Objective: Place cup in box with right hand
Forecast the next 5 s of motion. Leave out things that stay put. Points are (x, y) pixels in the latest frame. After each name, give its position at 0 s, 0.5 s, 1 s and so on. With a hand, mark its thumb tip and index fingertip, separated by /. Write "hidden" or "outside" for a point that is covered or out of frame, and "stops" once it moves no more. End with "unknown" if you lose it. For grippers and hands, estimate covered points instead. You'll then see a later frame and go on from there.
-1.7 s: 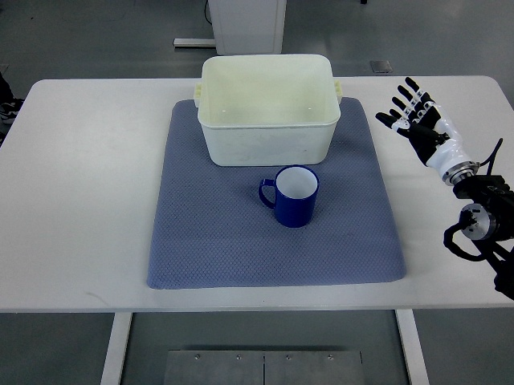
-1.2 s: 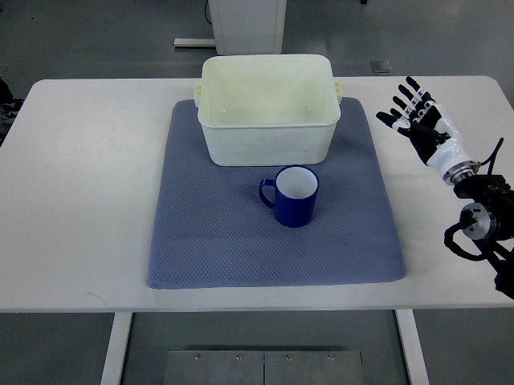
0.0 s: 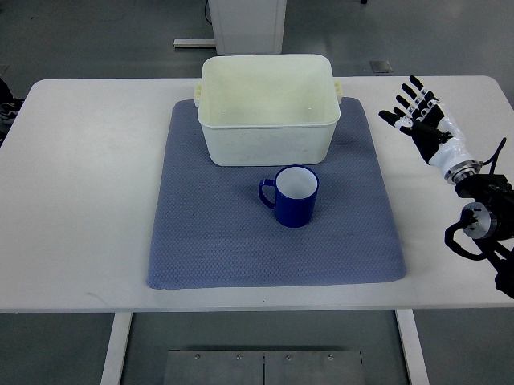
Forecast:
black and white right robot hand: (380, 113)/(410, 77) (397, 115)/(424, 75) (414, 117)/(439, 73) (426, 125)/(443, 74) (406, 161)/(408, 103) (384, 183)/(380, 124) (362, 193)/(354, 132) (342, 195)/(337, 134) (324, 194)/(322, 134) (312, 200)/(308, 138) (300, 204)/(298, 141)

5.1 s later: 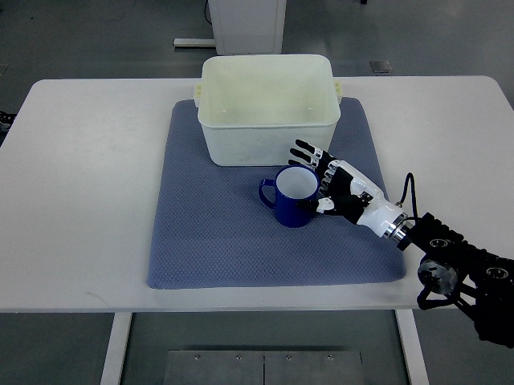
blue mug with white interior: (294, 196) (293, 196) (292, 196) (292, 197) (291, 197) (290, 197) (322, 174) (379, 154) (426, 107) (397, 61) (343, 64)
black and white right robot hand: (297, 205)/(296, 141) (292, 207)/(293, 146) (288, 209)/(290, 150) (283, 212)/(287, 155) (280, 207)/(281, 162) (278, 201)/(275, 168) (309, 180)/(305, 146) (365, 161)/(360, 125) (412, 115)/(407, 76) (378, 69)/(379, 26) (323, 70)/(327, 30)

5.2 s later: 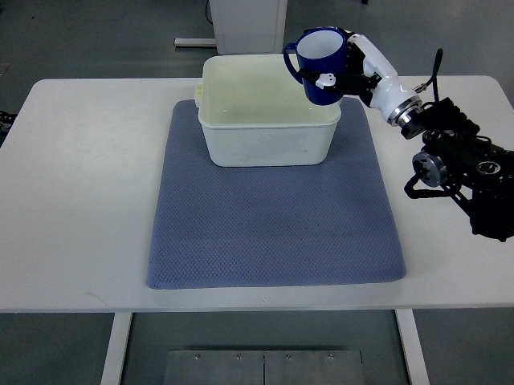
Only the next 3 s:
blue mug with white interior: (320, 66) (294, 85) (296, 76) (296, 114) (296, 130) stops
black and white right robot hand: (300, 72)/(304, 33) (272, 92)/(277, 56) (274, 80)/(282, 44) (276, 83)/(297, 24) (320, 72)/(350, 8) (382, 94)/(416, 45) (387, 111)/(422, 71)

